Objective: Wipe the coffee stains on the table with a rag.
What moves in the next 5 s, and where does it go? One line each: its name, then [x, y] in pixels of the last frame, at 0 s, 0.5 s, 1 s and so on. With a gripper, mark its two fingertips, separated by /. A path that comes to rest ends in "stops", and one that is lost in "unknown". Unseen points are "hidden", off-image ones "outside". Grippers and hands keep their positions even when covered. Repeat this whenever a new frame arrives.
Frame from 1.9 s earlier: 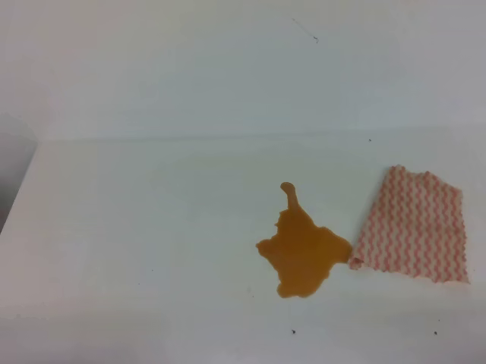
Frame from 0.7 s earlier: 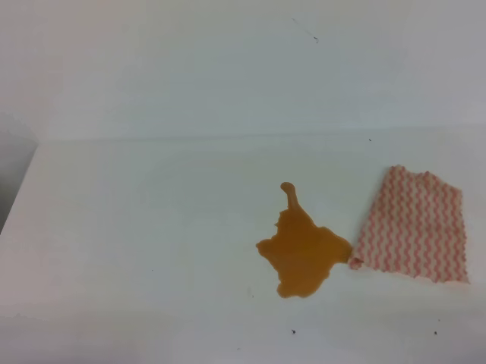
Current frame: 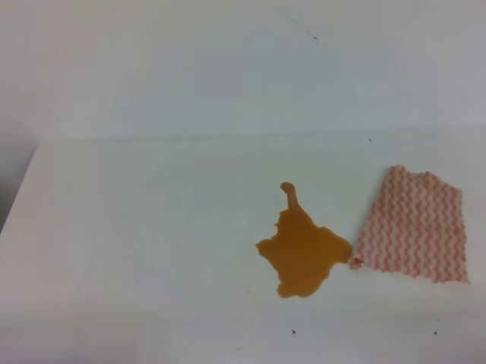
pink and white zigzag rag: [416, 226] [416, 226] [416, 226] [416, 226] [416, 226] [416, 226] [416, 226] [416, 226] [416, 226] [409, 234] [355, 244]
robot's right gripper: outside outside outside outside outside outside [426, 194]/[462, 193] [373, 198]/[417, 193] [356, 200]/[407, 199] [370, 218]/[389, 217] [324, 235]/[327, 235]

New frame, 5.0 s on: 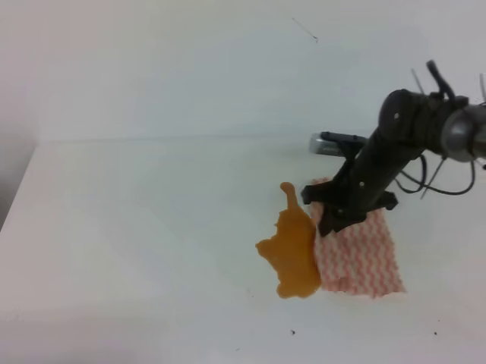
pink and white zigzag rag: [355, 244] [314, 247] [294, 256] [274, 265] [284, 254] [339, 223] [344, 207] [336, 196] [333, 187] [288, 201] [286, 152]
robot's right gripper: [324, 235]/[327, 235] [286, 244]/[288, 244] [278, 200]/[279, 200] [247, 237]/[248, 236] [273, 249]/[275, 248] [338, 222]/[340, 222] [312, 224]/[313, 224] [294, 200]/[296, 200] [314, 182]/[315, 182] [240, 213]/[241, 213] [265, 150]/[266, 149]

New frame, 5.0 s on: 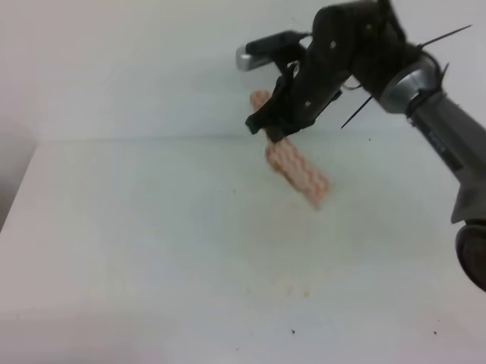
pink and white zigzag rag: [289, 152] [257, 159] [264, 143] [280, 137] [290, 111] [306, 126] [336, 229] [342, 231] [354, 229] [410, 209] [454, 228]
robot's right gripper: [262, 155]/[264, 155] [269, 118]/[270, 117] [266, 108]/[267, 107] [265, 107]/[266, 106] [274, 70]/[276, 69] [292, 87]/[294, 86] [300, 213]/[302, 212] [279, 281]/[280, 280] [340, 239]/[341, 238] [421, 197]/[422, 197] [443, 212]/[464, 209]

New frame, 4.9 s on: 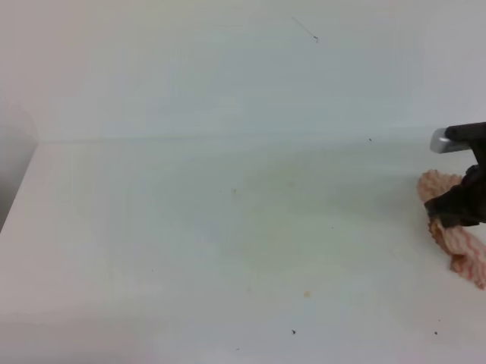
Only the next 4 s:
pink and white zigzag rag: [456, 227] [445, 231] [439, 233] stops
robot's right gripper: [448, 214]/[461, 212] [442, 167]/outside outside outside outside outside outside outside outside

